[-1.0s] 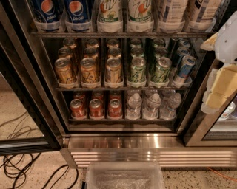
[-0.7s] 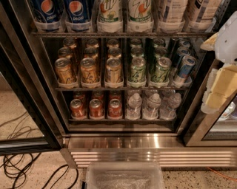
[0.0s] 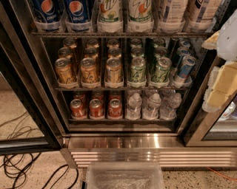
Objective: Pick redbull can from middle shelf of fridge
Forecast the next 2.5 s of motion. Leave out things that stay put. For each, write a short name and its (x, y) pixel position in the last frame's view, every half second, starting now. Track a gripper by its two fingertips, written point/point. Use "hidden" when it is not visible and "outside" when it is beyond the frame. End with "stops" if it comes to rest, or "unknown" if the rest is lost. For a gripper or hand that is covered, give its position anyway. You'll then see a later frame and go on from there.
robot gripper: (203, 45)/(207, 110) (202, 45)/(205, 109) (201, 45)/(203, 109) (200, 47)/(202, 110) (200, 49)/(201, 111) (201, 48)/(202, 111)

